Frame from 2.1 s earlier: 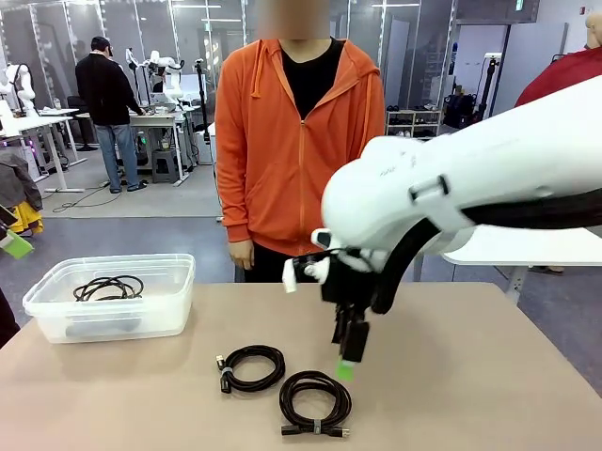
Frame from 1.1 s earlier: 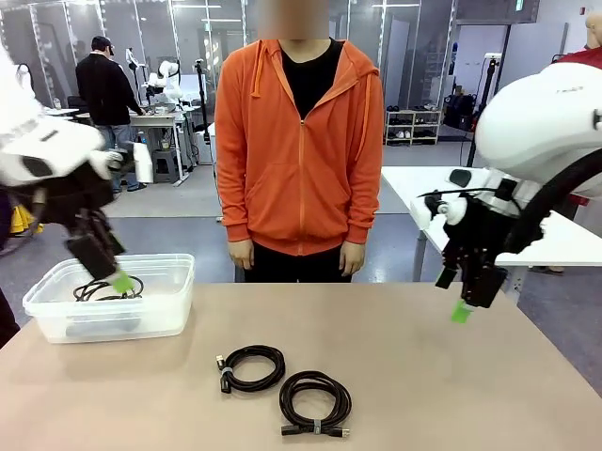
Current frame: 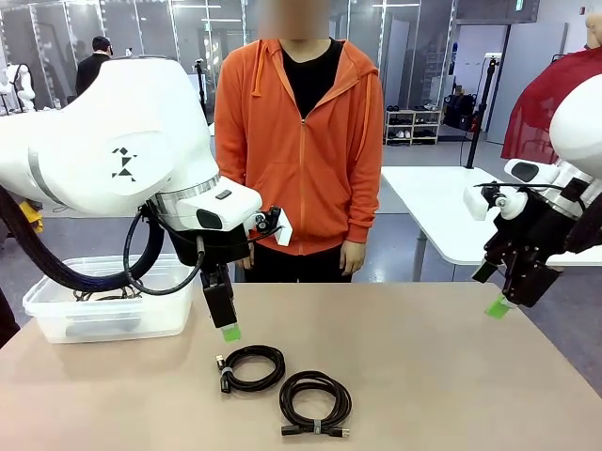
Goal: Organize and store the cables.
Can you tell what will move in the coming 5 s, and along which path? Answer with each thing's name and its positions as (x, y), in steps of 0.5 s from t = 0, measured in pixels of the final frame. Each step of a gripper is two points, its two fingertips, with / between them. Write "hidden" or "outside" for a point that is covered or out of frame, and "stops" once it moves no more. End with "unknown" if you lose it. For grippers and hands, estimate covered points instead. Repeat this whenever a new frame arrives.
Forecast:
larger coiled black cable: (315, 404) (315, 404) (315, 404) (315, 404) (315, 404) (315, 404) (315, 404) (315, 404) (315, 404) (315, 399) (304, 376)
robot's left gripper: (233, 336)/(228, 300) (241, 344)/(241, 305) (280, 358)/(285, 318) (311, 389)/(314, 350) (322, 409)/(319, 369) (323, 428)/(319, 388) (319, 435)/(314, 397) (322, 437)/(321, 418) (317, 433)/(317, 432) (317, 435)/(317, 430) (309, 412)/(310, 406)
robot's right gripper: (480, 283)/(492, 315) (484, 274)/(496, 306) (565, 212)/(559, 232) (584, 206)/(568, 219) stops

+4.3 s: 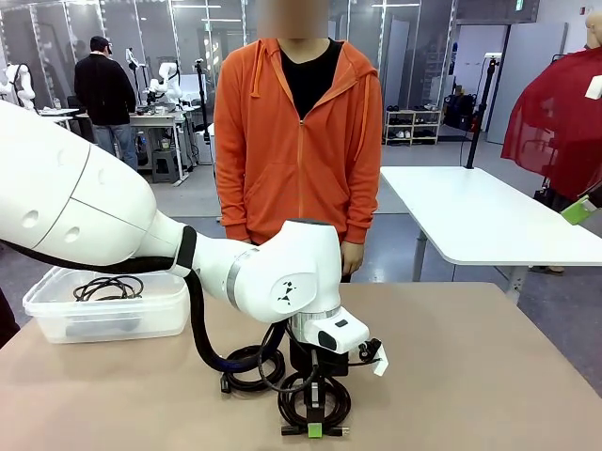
larger coiled black cable: (314, 403) (316, 393) (287, 350) (284, 334) (259, 309) (218, 279) (137, 237) (101, 224) (92, 227) (119, 246) (123, 252)
robot's left gripper: (317, 436)/(317, 430) (318, 424)/(318, 419) (286, 386)/(288, 380) (276, 348)/(278, 343) (279, 358)/(281, 352) (226, 314)/(229, 310) (132, 268)/(136, 264) (91, 248)/(94, 244) (99, 243)/(99, 240) (131, 255)/(129, 254) (138, 256)/(136, 255)

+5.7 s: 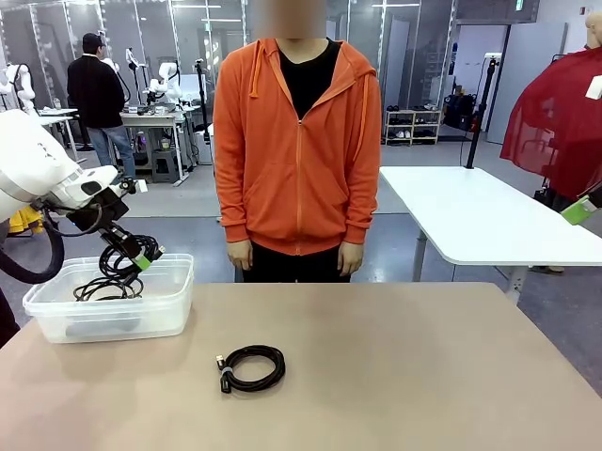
larger coiled black cable: (130, 259) (141, 273) (151, 287) stops
robot's left gripper: (145, 265)/(143, 264) (158, 276)/(156, 275) (165, 289)/(161, 288) (165, 281)/(152, 279) (163, 281)/(150, 278) (164, 280)/(151, 278) (164, 280)/(151, 278) (164, 280)/(151, 278) (165, 274)/(152, 272) (149, 248)/(129, 242) (133, 254)/(105, 241)

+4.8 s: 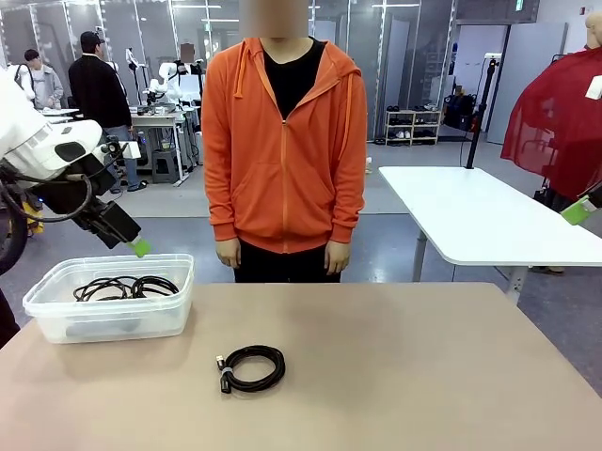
robot's left gripper: (144, 251)/(119, 242) (94, 245)/(63, 227) (39, 233)/(10, 214) (40, 234)/(12, 216) (81, 259)/(48, 243) (178, 292)/(142, 273) (210, 305)/(202, 272) (218, 296)/(230, 265) (234, 296)/(244, 266) (233, 297)/(244, 266) (233, 301)/(239, 272)

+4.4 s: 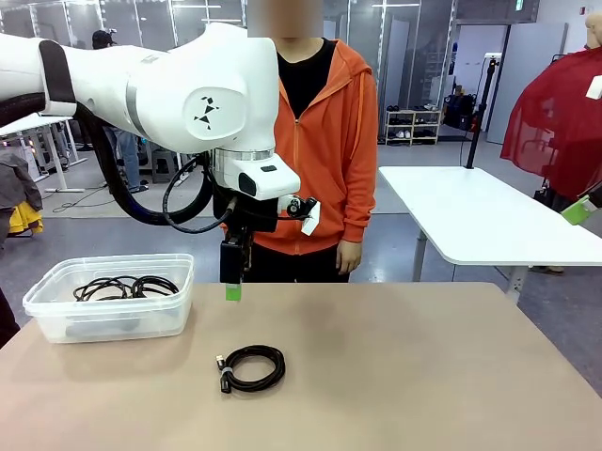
robot's left gripper: (233, 297)/(244, 266) (233, 296)/(240, 266) (235, 330)/(239, 299) (233, 337)/(238, 306) (241, 334)/(238, 305) (268, 334)/(231, 318) (251, 354)/(202, 345) (258, 351)/(208, 351) (258, 351)/(209, 351) (246, 351)/(197, 351) (246, 359)/(200, 360)

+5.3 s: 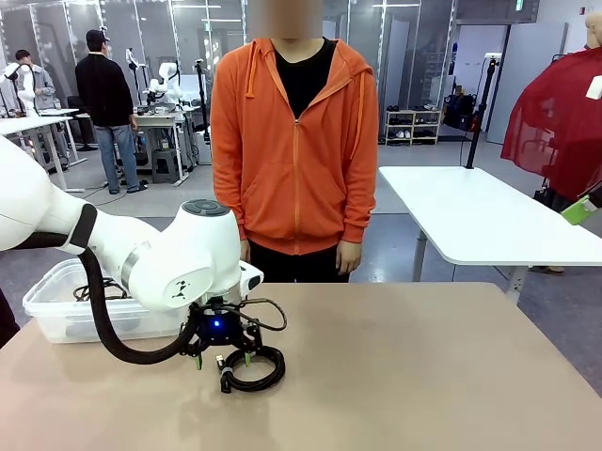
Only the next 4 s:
smaller coiled black cable: (252, 368) (252, 368) (252, 368) (255, 371) (255, 365) (248, 341) (244, 329) (245, 328) (235, 297)
robot's left gripper: (246, 363)/(201, 365) (249, 373)/(205, 375) (241, 376)/(214, 378) (232, 376)/(228, 376) (232, 374)/(228, 374) (226, 339)/(217, 339) (219, 328)/(210, 327) (220, 327)/(211, 326) (220, 299)/(210, 298)

